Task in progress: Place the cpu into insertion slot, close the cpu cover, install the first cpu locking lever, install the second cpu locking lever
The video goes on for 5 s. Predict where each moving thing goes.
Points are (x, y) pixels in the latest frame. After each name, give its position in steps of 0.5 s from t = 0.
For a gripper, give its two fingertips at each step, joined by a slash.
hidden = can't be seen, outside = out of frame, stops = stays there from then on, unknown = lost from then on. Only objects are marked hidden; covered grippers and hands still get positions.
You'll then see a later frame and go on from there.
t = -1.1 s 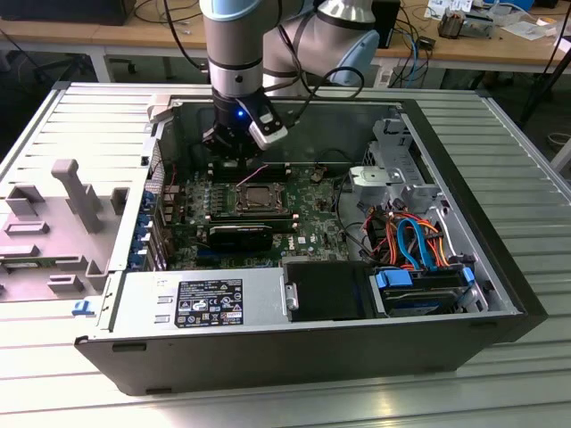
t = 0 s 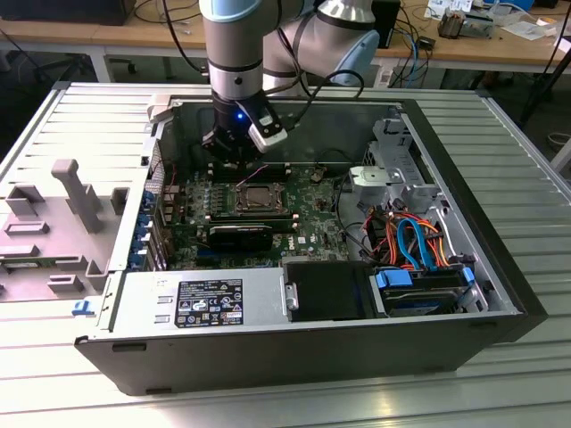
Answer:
gripper: (243, 177)/(243, 177) (254, 182)/(254, 182) (256, 182)/(255, 182) (259, 182)/(259, 182) (262, 182)/(262, 182) (265, 182)/(265, 182) (268, 183)/(267, 183) (268, 182)/(267, 182) (268, 178)/(267, 178) (268, 182)/(268, 182) (269, 193)/(269, 193)

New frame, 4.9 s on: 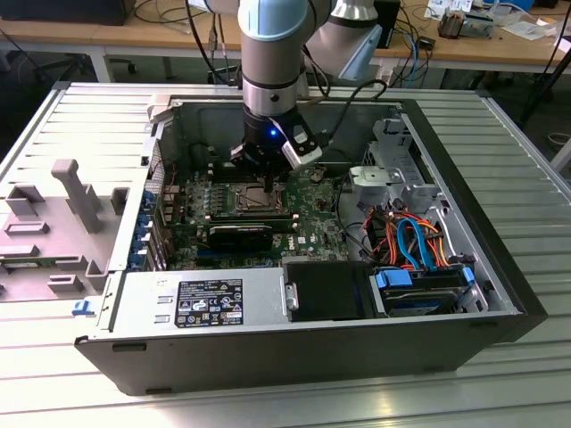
gripper: (269, 191)/(269, 191) (269, 195)/(269, 195) (270, 187)/(269, 187) (270, 182)/(270, 182) (270, 182)/(270, 182) (270, 182)/(270, 182) (270, 183)/(270, 183) (272, 188)/(272, 188) (273, 192)/(273, 192) (274, 197)/(273, 197) (276, 200)/(276, 200)

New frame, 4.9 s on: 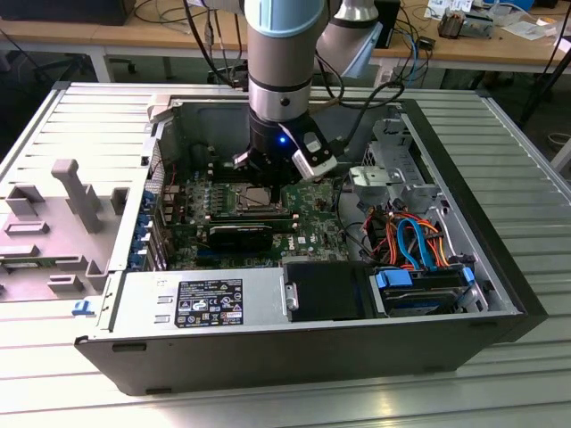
gripper: (276, 199)/(275, 199) (276, 203)/(276, 203) (276, 207)/(276, 207) (276, 208)/(276, 208) (273, 208)/(273, 208) (272, 210)/(272, 210) (269, 211)/(269, 211) (265, 212)/(265, 212) (261, 212)/(260, 212) (256, 213)/(256, 213) (253, 214)/(252, 214)

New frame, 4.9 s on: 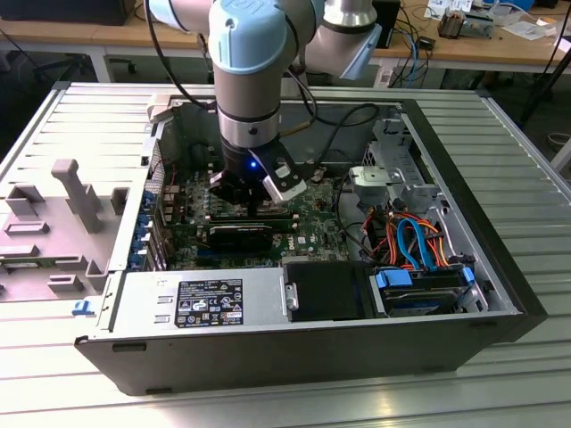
gripper: (253, 214)/(253, 214) (251, 215)/(250, 215) (245, 216)/(245, 216) (237, 216)/(236, 216) (233, 216)/(232, 216) stops

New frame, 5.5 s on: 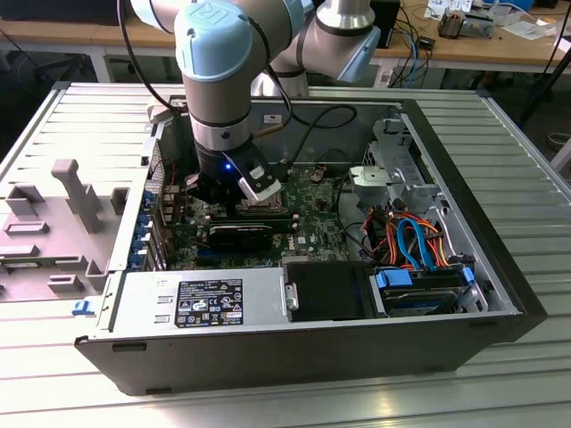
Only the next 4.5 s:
gripper: (232, 212)/(232, 212) (232, 214)/(232, 214) (232, 211)/(232, 211) (238, 211)/(237, 211) (252, 207)/(251, 207) (253, 200)/(252, 200) (258, 195)/(257, 195) (258, 187)/(257, 187) stops

